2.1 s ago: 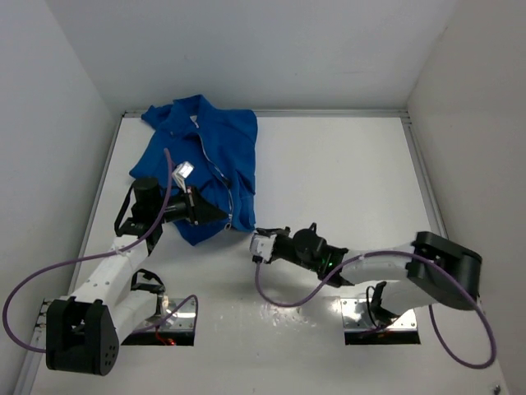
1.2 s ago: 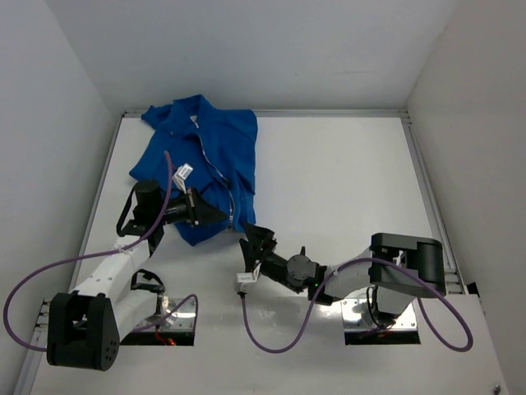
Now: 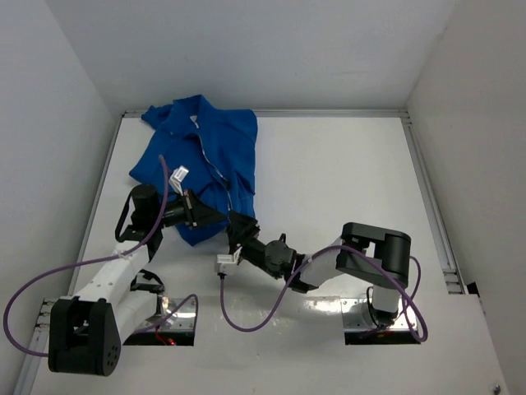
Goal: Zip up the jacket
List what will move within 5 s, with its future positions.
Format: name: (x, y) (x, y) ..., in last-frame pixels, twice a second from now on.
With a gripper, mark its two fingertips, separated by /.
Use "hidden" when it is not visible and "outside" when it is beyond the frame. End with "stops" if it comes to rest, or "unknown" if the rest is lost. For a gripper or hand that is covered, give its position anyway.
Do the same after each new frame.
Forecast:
robot's right gripper: (229, 222)/(231, 212) (235, 221)/(237, 214) (233, 228)/(235, 220) (230, 234)/(232, 225) (228, 237)/(229, 227) (228, 230)/(228, 224) (229, 225)/(229, 224) (232, 225)/(232, 225) (241, 226)/(241, 226) (238, 216)/(238, 216) (235, 201)/(235, 201)

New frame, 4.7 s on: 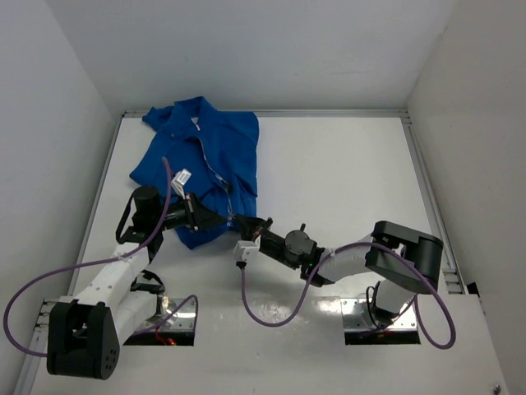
blue jacket: (201, 170) (203, 172) (205, 175) (211, 177) (219, 177) (249, 166) (254, 158) (256, 151) (254, 151) (248, 158) (247, 160)
robot's left gripper: (226, 219)/(226, 219) (229, 223)/(229, 223) (234, 226)/(234, 226) (239, 228)/(240, 229) (237, 222)/(237, 223) (230, 216)/(230, 217) (204, 179)/(204, 179) (173, 128)/(174, 128) (172, 129)/(173, 129) (151, 114)/(180, 116) (127, 155)/(156, 150)
robot's right gripper: (237, 214)/(237, 214) (234, 193)/(234, 193) (236, 162)/(236, 162) (241, 137)/(241, 137) (252, 105)/(252, 105) (297, 84)/(297, 84) (325, 89)/(325, 89) (353, 85)/(353, 85) (356, 106)/(362, 104) (363, 99)/(389, 93) (377, 146)/(405, 142)

